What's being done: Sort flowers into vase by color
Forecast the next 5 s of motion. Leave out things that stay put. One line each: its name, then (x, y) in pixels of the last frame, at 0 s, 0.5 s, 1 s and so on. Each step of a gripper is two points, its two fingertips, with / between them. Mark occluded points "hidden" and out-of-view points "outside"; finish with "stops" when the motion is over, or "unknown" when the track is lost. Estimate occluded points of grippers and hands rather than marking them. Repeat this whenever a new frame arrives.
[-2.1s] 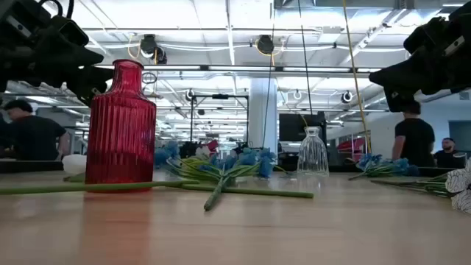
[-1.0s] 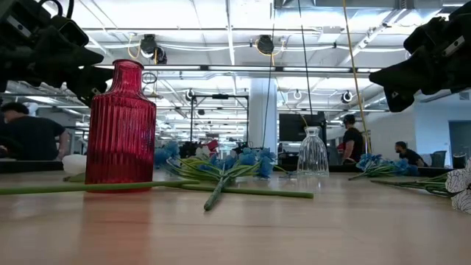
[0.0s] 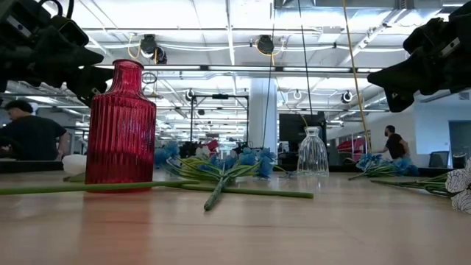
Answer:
white flower bunch: (447, 187) (447, 187) (447, 187) (447, 187) (447, 187) (447, 187) (442, 165) (429, 110) (421, 77) hidden (129, 13)
robot's right gripper: (368, 79)/(368, 79) (362, 76)/(362, 76) (344, 57)/(344, 57) (394, 97)/(394, 97) (418, 116)/(417, 116) (470, 142)/(436, 141) outside/(456, 173) outside outside outside outside

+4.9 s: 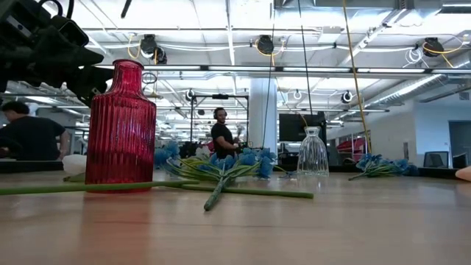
white flower bunch: (127, 8) (140, 31) (129, 32) (132, 33) (136, 34) (138, 35) stops
red ribbed glass vase: (121, 132) (121, 132) (121, 132) (126, 133) (131, 133) (135, 133) stops
robot's left gripper: (114, 75)/(101, 61) (114, 75)/(101, 61) (114, 75)/(101, 61) (114, 75)/(101, 61) (114, 75)/(101, 61) (114, 75)/(101, 61) (114, 75)/(101, 61) (114, 75)/(101, 61) (120, 71)/(110, 57) (109, 87)/(118, 82) (82, 135)/(94, 137)
robot's right gripper: outside outside outside outside (124, 4)/(129, 11) outside/(172, 13) (284, 18)/(283, 32) (339, 77)/(339, 77) (333, 83)/(334, 83) (321, 79)/(321, 80) (320, 81)/(320, 81)

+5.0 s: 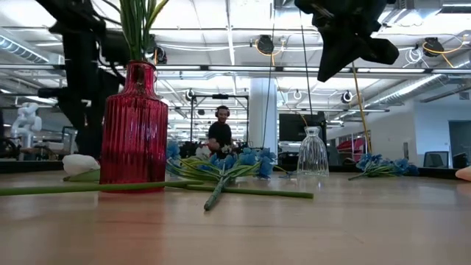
red tulip: hidden hidden hidden (95, 160) (161, 96) (219, 37) (269, 38) (296, 51) (299, 64) (301, 71) (302, 49)
robot's left gripper: (82, 135)/(94, 137) (86, 155)/(101, 156) (79, 173)/(94, 175) (100, 171)/(101, 171) (162, 105)/(163, 105) (222, 8)/(222, 8) (271, 21)/(272, 21) (295, 36)/(296, 35) (300, 51)/(301, 51) (307, 71)/(308, 70) (302, 32)/(302, 32)
robot's right gripper: (320, 81)/(320, 81) (323, 82)/(323, 82) (325, 83)/(325, 83) (341, 82)/(341, 82) (388, 111)/(389, 112) (402, 145)/(402, 145) (411, 155)/(411, 155) stops

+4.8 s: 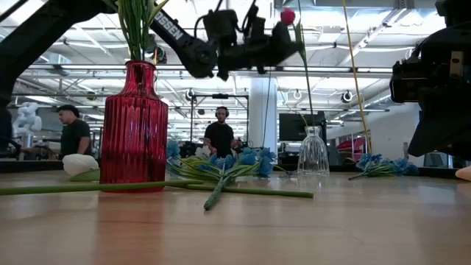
red tulip: (300, 53) (304, 43) (303, 44) (302, 46) (304, 46) (308, 61) (310, 72) (310, 71) (310, 70) (310, 73) (310, 78)
robot's left gripper: (303, 42)/(303, 42) (307, 27)/(307, 27) (307, 46)/(307, 45) (304, 33)/(304, 33) (307, 32)/(307, 31) (313, 51)/(313, 50) (314, 60)/(314, 60) (314, 60)/(314, 59) (314, 58)/(314, 58) (314, 58)/(314, 58) (314, 74)/(314, 73)
robot's right gripper: (412, 155)/(412, 155) (412, 155)/(412, 155) (411, 155)/(411, 155) (411, 155)/(411, 155) (409, 155)/(409, 155) (407, 155)/(407, 155) (408, 154)/(408, 154) (408, 154)/(408, 154) (418, 156)/(418, 156) (439, 169)/(439, 169) (429, 174)/(429, 174)

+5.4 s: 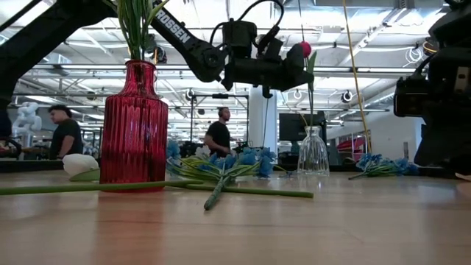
red tulip: (310, 87) (318, 90) (327, 92) stops
blue flower bunch: (384, 167) (384, 167) (384, 167) (384, 167) (384, 167) (384, 167) (384, 167) (384, 167) (385, 168) (386, 168) (395, 166)
robot's left gripper: (314, 77)/(315, 77) (308, 82)/(314, 79) (273, 51)/(278, 47) (227, 33)/(231, 29) (181, 61)/(184, 57) (157, 78)/(158, 74) (157, 79)/(157, 73) (157, 78)/(157, 72) (156, 79)/(157, 73) (152, 86)/(153, 80) (152, 86)/(152, 80)
robot's right gripper: (418, 164)/(418, 164) (423, 161)/(423, 161) (421, 159)/(421, 159) (392, 142)/(392, 142) (351, 96)/(351, 96) (364, 76)/(364, 76) (401, 117)/(404, 117) (386, 145)/(407, 148) (366, 158)/(395, 164) (376, 185)/(398, 185) (391, 172)/(393, 173)

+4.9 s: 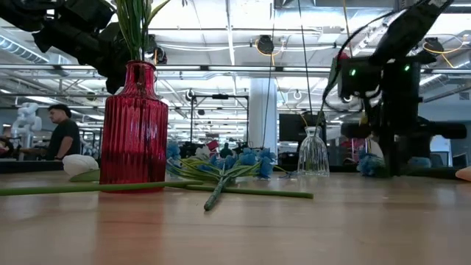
red tulip: (328, 93) (328, 93) (328, 93) (328, 93) (328, 93) (327, 96) (325, 102) (322, 105) (318, 109) stops
blue flower bunch: (396, 166) (387, 162) (316, 88) (295, 49) (310, 44) (313, 59) (304, 83) (303, 86) (301, 89) stops
robot's left gripper: (152, 86)/(152, 80) (151, 87)/(152, 81) (151, 87)/(152, 81) (152, 86)/(152, 80) (152, 86)/(152, 80) (151, 89)/(152, 83) (152, 87)/(154, 82) (152, 87)/(154, 82) (152, 87)/(154, 82) (152, 87)/(154, 82) (146, 95)/(148, 89)
robot's right gripper: (394, 176)/(396, 176) (424, 164)/(426, 165) (304, 69)/(304, 70) (279, 56)/(279, 56) (311, 51)/(311, 51) (306, 67)/(306, 67) (298, 92)/(300, 93) (298, 97)/(303, 101) (300, 94)/(308, 99) (323, 88)/(334, 94) (367, 99)/(379, 104)

